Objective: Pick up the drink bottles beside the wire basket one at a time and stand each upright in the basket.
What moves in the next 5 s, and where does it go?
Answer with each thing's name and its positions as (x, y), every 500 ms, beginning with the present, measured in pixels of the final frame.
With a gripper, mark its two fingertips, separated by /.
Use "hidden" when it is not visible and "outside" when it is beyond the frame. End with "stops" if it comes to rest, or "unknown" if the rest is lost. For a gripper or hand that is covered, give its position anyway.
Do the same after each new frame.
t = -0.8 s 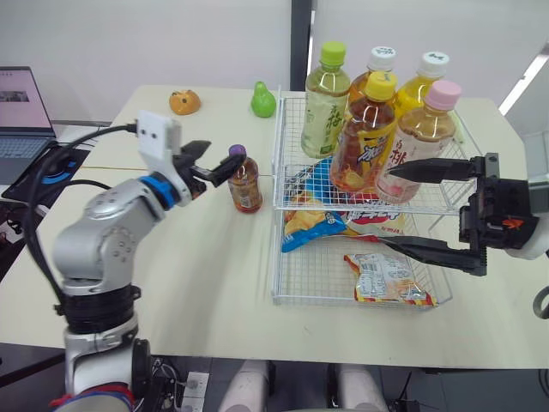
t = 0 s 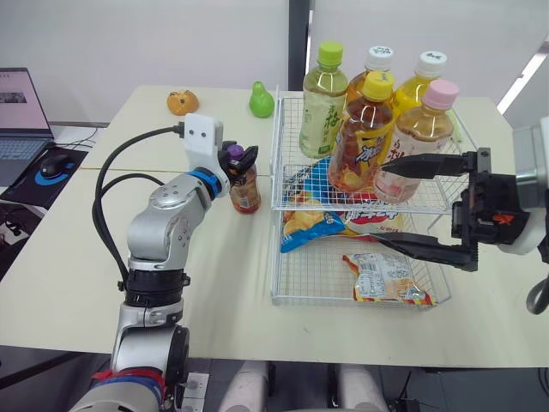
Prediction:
purple-capped iced tea bottle: (244, 180) (239, 185) (183, 111) (215, 52) (291, 72) (308, 112) (310, 124) (309, 125) (308, 126) (310, 127) (312, 128)
left gripper: (236, 142)/(257, 147) (234, 147)/(252, 151) (172, 76)/(189, 84) outside outside (337, 51)/(346, 63) (326, 62)/(338, 75) (259, 23)/(281, 34) (155, 24)/(193, 49) (103, 135)/(144, 158) (116, 191)/(155, 207)
right gripper: (381, 167)/(370, 234) (381, 163)/(370, 230) (420, 149)/(408, 214) (453, 137)/(438, 202) (465, 142)/(451, 206) (485, 132)/(466, 194) (488, 130)/(468, 193) (504, 116)/(480, 177) (531, 109)/(508, 170) (541, 160)/(524, 213) (539, 193)/(503, 226)

